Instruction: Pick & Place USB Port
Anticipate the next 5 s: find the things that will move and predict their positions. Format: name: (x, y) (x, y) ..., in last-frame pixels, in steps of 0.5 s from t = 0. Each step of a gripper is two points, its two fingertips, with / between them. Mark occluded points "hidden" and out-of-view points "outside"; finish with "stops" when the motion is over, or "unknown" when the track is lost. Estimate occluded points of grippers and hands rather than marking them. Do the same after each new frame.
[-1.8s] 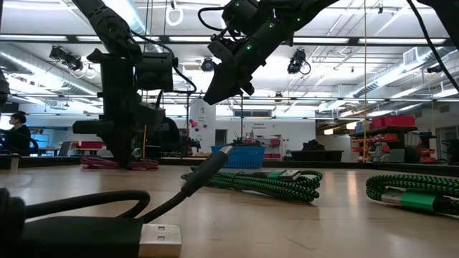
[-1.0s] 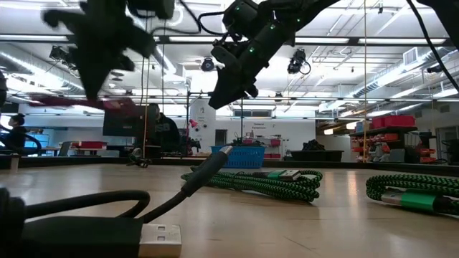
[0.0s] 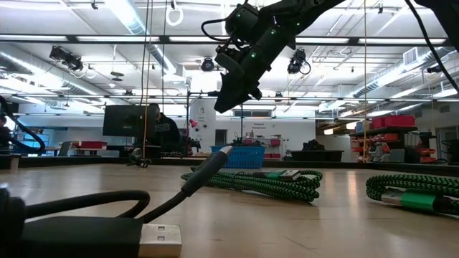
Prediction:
robot's left gripper: outside outside outside outside outside (24, 38)/(11, 38) (106, 107)/(102, 114) (136, 134)/(131, 139) (145, 142)/(136, 146) (140, 162)/(130, 166) (161, 150)/(152, 154)
robot's right gripper: (215, 109)/(219, 112) (215, 109)/(218, 111) (214, 108)/(217, 110) (213, 108)/(217, 110) (213, 107)/(217, 110) (210, 105)/(214, 108) (203, 99)/(206, 102) (216, 105)/(219, 107) (221, 99)/(224, 100) (214, 92)/(217, 94) (213, 91)/(216, 93)

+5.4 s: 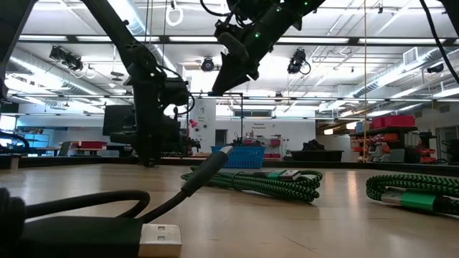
small black coiled cable: (148, 162) (160, 151) (186, 107) (179, 63) (171, 36) (167, 22) (168, 19) (180, 21) (207, 38) (231, 90) (241, 125)
robot's left gripper: (156, 164)/(147, 167) (166, 156)/(166, 157) (193, 97)/(193, 97) (186, 48)/(185, 48) (172, 16)/(172, 15) (171, 11)/(171, 10) (174, 4)/(172, 1) (173, 10)/(172, 7) (173, 14)/(171, 10) (171, 10)/(169, 6) (171, 8)/(169, 4)
robot's right gripper: (213, 91)/(216, 93) (213, 91)/(216, 92) (214, 91)/(217, 93) (200, 90)/(204, 92) (170, 38)/(174, 44) (162, 17)/(167, 26) (166, 23)/(167, 24) (173, 32)/(173, 32) (206, 48)/(206, 48) (230, 96)/(230, 96) (242, 130)/(242, 130)

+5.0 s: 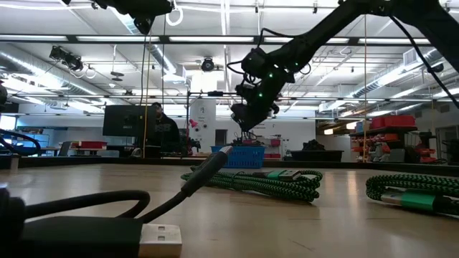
small black coiled cable: (241, 125) (239, 132) (238, 132) (243, 143) (244, 146) (244, 146) (244, 146) hidden hidden hidden hidden
green braided USB cable: (252, 183) (252, 183) (252, 183) (252, 183) (252, 183) (252, 183) (252, 183) (252, 183) (252, 183) (254, 181) (244, 135)
robot's left gripper: (171, 8)/(169, 4) (171, 8)/(169, 4) (171, 8)/(169, 4) (171, 8)/(168, 5) (170, 9)/(168, 5) (169, 11)/(167, 8) (164, 21)/(161, 17) stops
robot's right gripper: (242, 130)/(242, 130) (242, 138)/(242, 138) (239, 139)/(240, 138) (237, 140)/(240, 138) (223, 111)/(227, 112) (208, 59)/(211, 71) (218, 65)/(227, 78) (223, 140)/(234, 144) (220, 175)/(232, 177) (231, 189)/(241, 189) (225, 157)/(226, 157)

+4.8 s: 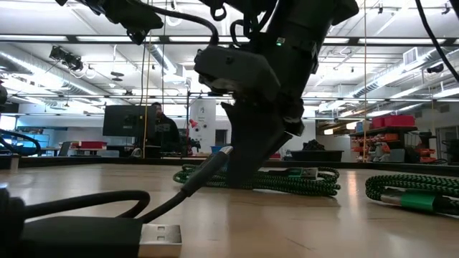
green braided USB cable: (257, 180) (224, 67) hidden hidden hidden hidden hidden hidden hidden (199, 1) (199, 1)
robot's left gripper: (162, 24)/(160, 20) (164, 19)/(162, 15) outside outside outside outside outside outside outside outside outside
robot's right gripper: (234, 190)/(236, 189) (210, 79)/(210, 80) outside outside outside outside outside outside outside outside outside

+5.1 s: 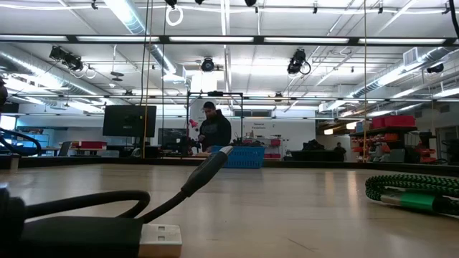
green braided USB cable: (199, 1) (180, 9) (34, 32) hidden hidden hidden hidden hidden hidden hidden hidden
robot's right gripper: outside (215, 7)/(220, 22) (242, 35)/(246, 45) (241, 40)/(246, 46) (241, 40)/(246, 46) (241, 40)/(246, 46) (240, 39)/(244, 45) (238, 37)/(243, 44) (238, 51)/(243, 56) (239, 62)/(243, 66) (237, 61)/(242, 65)

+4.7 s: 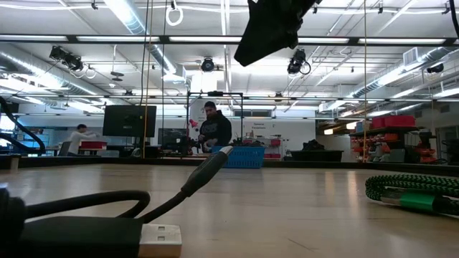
black USB cable with strap: (90, 216) (90, 216) (90, 216) (90, 216) (90, 216) (90, 216) (90, 216) (88, 216) (82, 215) (118, 173) (186, 100)
robot's left gripper: outside outside outside (35, 20)/outside outside outside outside outside outside outside (154, 78)/(153, 78)

